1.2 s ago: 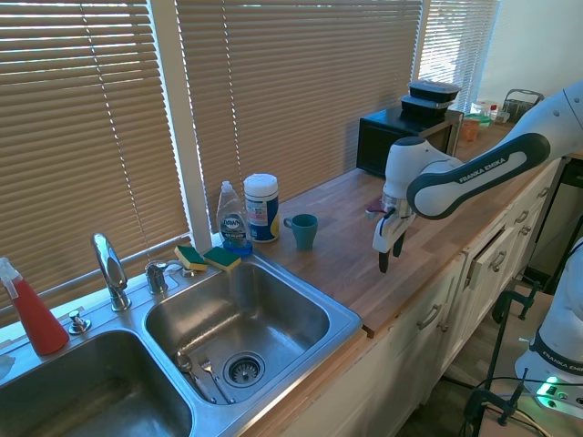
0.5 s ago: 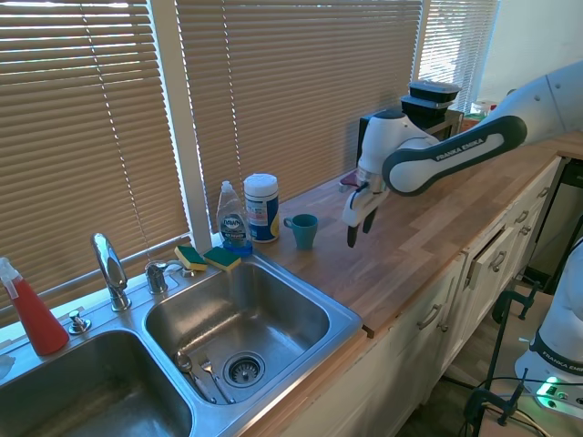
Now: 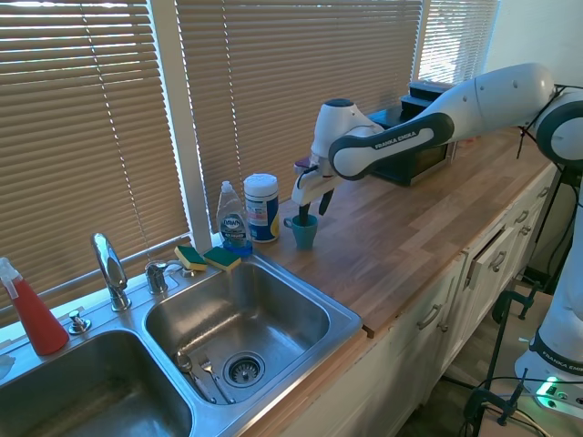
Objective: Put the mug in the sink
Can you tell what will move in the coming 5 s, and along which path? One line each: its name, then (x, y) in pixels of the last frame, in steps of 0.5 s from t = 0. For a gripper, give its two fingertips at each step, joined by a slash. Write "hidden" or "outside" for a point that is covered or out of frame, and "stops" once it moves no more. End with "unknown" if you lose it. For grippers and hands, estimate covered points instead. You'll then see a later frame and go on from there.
teal mug: (303, 231) (303, 231) (303, 231) (304, 231) (304, 232) (299, 233) (283, 247) (268, 288) (259, 318) (256, 329) (254, 331)
gripper: (318, 216)/(302, 227) (307, 227)/(290, 238) (305, 237)/(287, 248) (301, 240)/(290, 246) (298, 240)/(294, 243) (292, 238)/(292, 238) (269, 259)/(269, 259) (255, 306)/(255, 306) (249, 332)/(249, 332) (249, 342)/(249, 342) (247, 335)/(243, 340)

